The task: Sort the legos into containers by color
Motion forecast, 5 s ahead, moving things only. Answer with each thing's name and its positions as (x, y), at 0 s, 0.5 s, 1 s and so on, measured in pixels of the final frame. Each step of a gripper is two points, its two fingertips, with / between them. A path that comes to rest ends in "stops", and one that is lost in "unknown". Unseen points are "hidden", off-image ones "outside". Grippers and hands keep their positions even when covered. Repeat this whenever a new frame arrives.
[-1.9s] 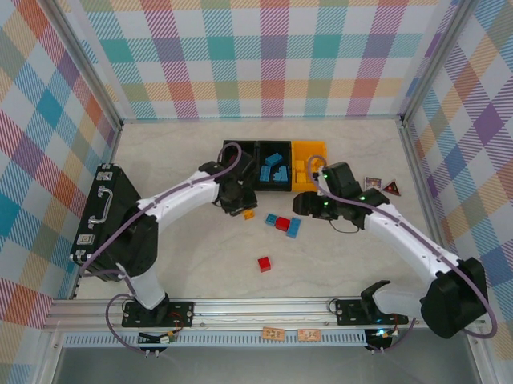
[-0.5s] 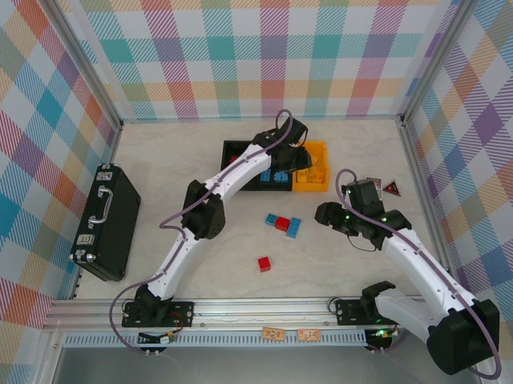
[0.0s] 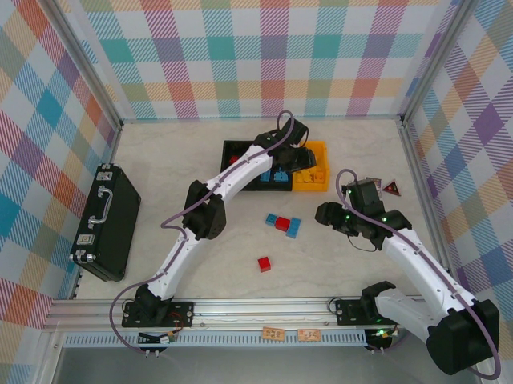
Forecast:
red lego brick: (264, 264) (264, 264) (264, 264) (264, 264) (264, 264) (261, 260) (255, 245) (247, 224) hidden hidden (236, 162)
robot's left gripper: (300, 168)/(312, 165) (294, 170)/(306, 167) (266, 201)/(279, 199) (257, 246)/(274, 245) (255, 265)/(273, 265) (258, 264)/(267, 264) (252, 247)/(261, 247) (242, 220)/(251, 219) (234, 175)/(242, 173) (238, 155)/(246, 153) (231, 158)/(240, 156)
robot's right gripper: (319, 215)/(333, 221) (316, 217)/(330, 223) (309, 223)/(323, 228) (303, 229)/(316, 233) (304, 237)/(318, 241) (304, 238)/(318, 242) (299, 238)/(312, 242) (291, 223)/(304, 226) (287, 210)/(300, 214) (286, 205)/(299, 209) (286, 205)/(299, 209)

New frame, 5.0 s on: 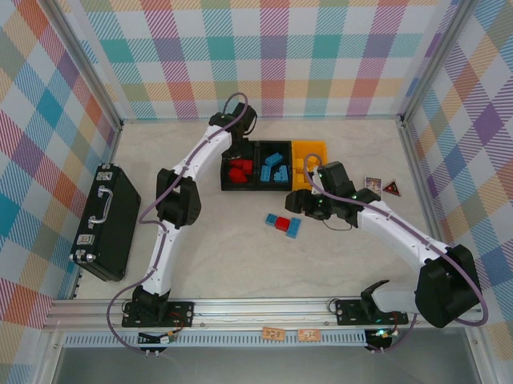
red lego brick: (282, 224) (282, 224) (282, 224) (282, 224) (281, 227) (277, 230) hidden (244, 177) (242, 167) stops
robot's left gripper: (231, 158)/(240, 156) (229, 159)/(242, 157) (230, 177)/(243, 174) (215, 219)/(230, 214) (213, 223)/(227, 218) (212, 226)/(226, 221) (210, 223)/(224, 217) stops
robot's right gripper: (286, 205)/(299, 209) (288, 206)/(301, 210) (286, 213)/(300, 213) (278, 217)/(292, 212) (269, 227)/(281, 220) (270, 230)/(277, 225) (256, 201)/(263, 197) (240, 172)/(247, 170) (238, 159)/(245, 159) (233, 158)/(243, 158) (239, 159)/(252, 158)

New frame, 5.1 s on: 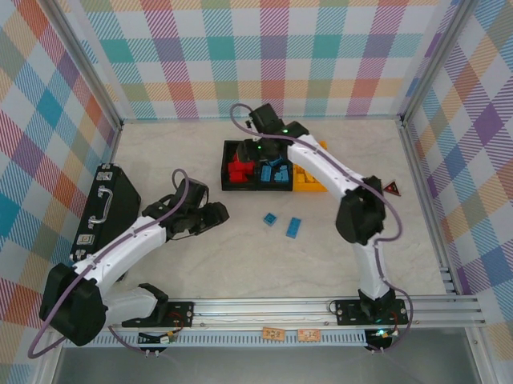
long blue lego brick: (293, 227) (293, 227) (293, 227) (293, 227) (290, 217) (284, 201) hidden hidden hidden (273, 160) (273, 160)
robot's left gripper: (210, 223)/(224, 216) (229, 219)/(243, 215) (237, 225)/(251, 223) (239, 227)/(253, 225) (238, 227)/(253, 224) (239, 217)/(253, 214) (236, 214)/(250, 210) (234, 216)/(249, 213) (237, 220)/(251, 216) (255, 216)/(270, 215) (260, 217)/(276, 221)
robot's right gripper: (244, 156)/(258, 155) (277, 195)/(295, 195) (287, 217)/(306, 220) (288, 225)/(298, 227) (288, 218)/(295, 219) (276, 182)/(283, 183) (268, 166)/(275, 167) (263, 167)/(274, 169) (274, 171)/(287, 173) (296, 210)/(313, 212) (311, 231)/(328, 234)

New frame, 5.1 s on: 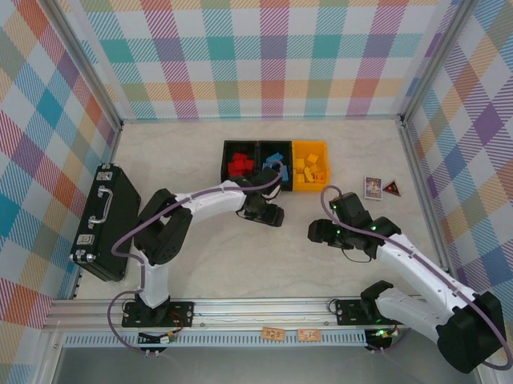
robot's left gripper: (261, 218)/(277, 222) (265, 219)/(273, 222) (265, 218)/(276, 222) (267, 215)/(274, 218) (271, 172)/(279, 173) (273, 158)/(281, 159) (270, 158)/(284, 159) (242, 162)/(265, 162) (183, 173)/(212, 169) (153, 187)/(181, 183) (154, 193)/(181, 188)
robot's right gripper: (312, 233)/(329, 237) (312, 239)/(328, 243) (311, 238)/(327, 243) (311, 238)/(327, 243) (307, 225)/(322, 230) (299, 194)/(315, 198) (302, 195)/(318, 200) (307, 184)/(332, 191) (334, 171)/(363, 177) (348, 189)/(376, 192) (343, 186)/(370, 188)

